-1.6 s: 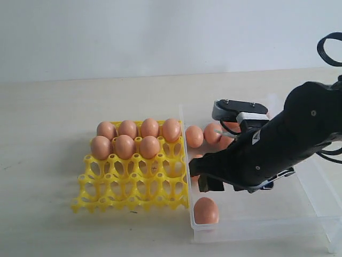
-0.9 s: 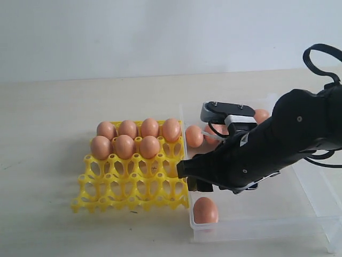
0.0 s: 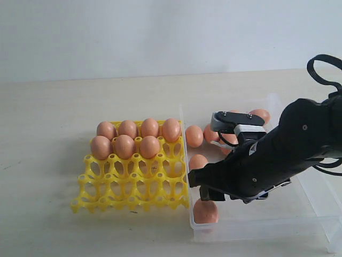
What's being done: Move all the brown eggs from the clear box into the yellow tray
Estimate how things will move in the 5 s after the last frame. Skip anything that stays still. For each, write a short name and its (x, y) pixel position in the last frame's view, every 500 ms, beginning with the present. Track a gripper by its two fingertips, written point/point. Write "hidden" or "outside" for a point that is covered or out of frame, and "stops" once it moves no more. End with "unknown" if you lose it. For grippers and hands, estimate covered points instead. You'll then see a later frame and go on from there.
brown egg: (206, 211) hidden hidden hidden hidden hidden hidden (172, 147) stops
brown egg: hidden hidden hidden hidden hidden hidden hidden (247, 135) hidden hidden (239, 131)
robot's right gripper: (201, 195)/(230, 194) (195, 202)/(224, 202) (194, 164)/(218, 161) (155, 114)/(175, 105) (148, 128)/(167, 119) (152, 127)/(171, 117) (151, 121)/(173, 109) (212, 124)/(228, 113) (248, 159)/(265, 145) (240, 159)/(259, 138) (238, 151)/(253, 134)

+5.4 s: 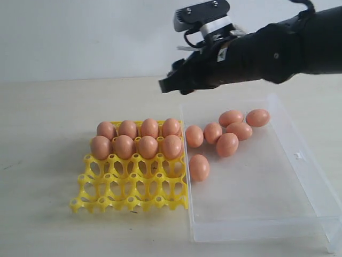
brown egg: (227, 145) (227, 145) hidden hidden hidden hidden hidden (227, 145) (227, 145) (228, 147) (191, 108)
robot's right gripper: (166, 81)/(190, 71) (79, 108)/(104, 104) (77, 145)/(100, 140) (74, 147)/(97, 143) (75, 152)/(97, 148) (74, 151)/(98, 147) (72, 129)/(85, 127) (195, 111)/(195, 111) (223, 129)/(249, 130) (214, 144)/(240, 146) (185, 108)/(207, 106)

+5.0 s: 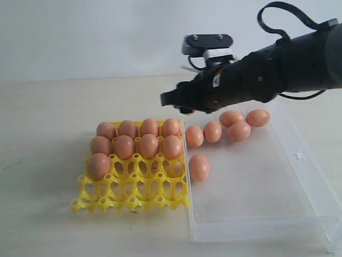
brown egg: (188, 105) (165, 120) (142, 136) (124, 150) (123, 156) (123, 162) (122, 166) stops
brown egg: (199, 168) (199, 168) (199, 168) (199, 168) (199, 168) (199, 168) (199, 168) (203, 171) (192, 134) (153, 130) (143, 143)
robot's right gripper: (172, 104)/(195, 100) (96, 150)/(118, 136) (108, 158)/(130, 148) (104, 159)/(131, 145) (189, 114)/(190, 113) (196, 135)/(226, 135) (192, 154)/(220, 156) (188, 166)/(213, 166) (182, 127)/(204, 125) (136, 122)/(156, 114) (129, 146)/(148, 139)

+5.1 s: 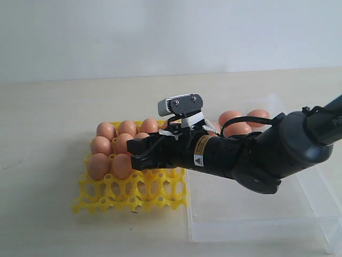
brown egg: (143, 147) (148, 165) stops
brown egg: (238, 132) (238, 132) (238, 132) hidden (244, 135) (222, 104) hidden hidden (173, 165) stops
robot's right gripper: (129, 146)/(148, 140) (134, 130)/(154, 124) (217, 116)/(223, 115) (230, 152)/(239, 125) (228, 144)/(234, 126) (205, 104)/(222, 93) (159, 123)/(179, 116) (148, 142)/(166, 135) (144, 145)/(169, 135) (189, 110)/(210, 105) (203, 113)/(226, 109)

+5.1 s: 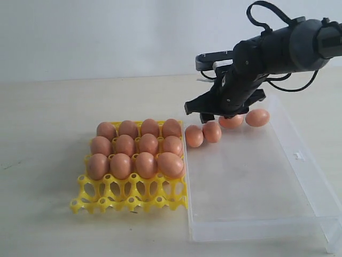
brown egg: (212, 132) (209, 112) (144, 115) (92, 151) (82, 170) (83, 183) (88, 191) stops
brown egg: (231, 119) (226, 124) hidden (206, 126) (206, 127) (206, 127) (206, 127) hidden (206, 127) stops
robot's right gripper: (202, 120)/(224, 116) (196, 109)/(216, 105) (136, 117)/(158, 109) (70, 157)/(95, 145) (67, 184)/(90, 172) (68, 187)/(93, 173) (78, 156)/(105, 142) (205, 128)/(228, 116) (205, 113)/(230, 103) (194, 125)/(218, 117) (194, 120)/(213, 114)

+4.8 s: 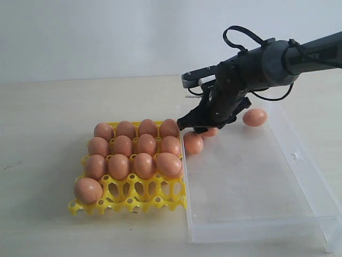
brown egg: (207, 127) hidden (113, 142) (112, 177) (116, 188) stops
brown egg: (193, 142) (193, 142) (193, 142) (193, 142) (193, 142) hidden hidden (193, 142) (180, 147) (160, 155) (139, 164)
robot's right gripper: (196, 132)/(215, 125) (161, 105)/(183, 99) (100, 153)/(125, 143) (97, 183)/(119, 175) (93, 179)/(120, 171) (166, 118)/(168, 117) (200, 121)/(218, 119) (183, 132)/(206, 131) (183, 138)/(203, 137) (182, 124)/(203, 120) (127, 165)/(149, 159)

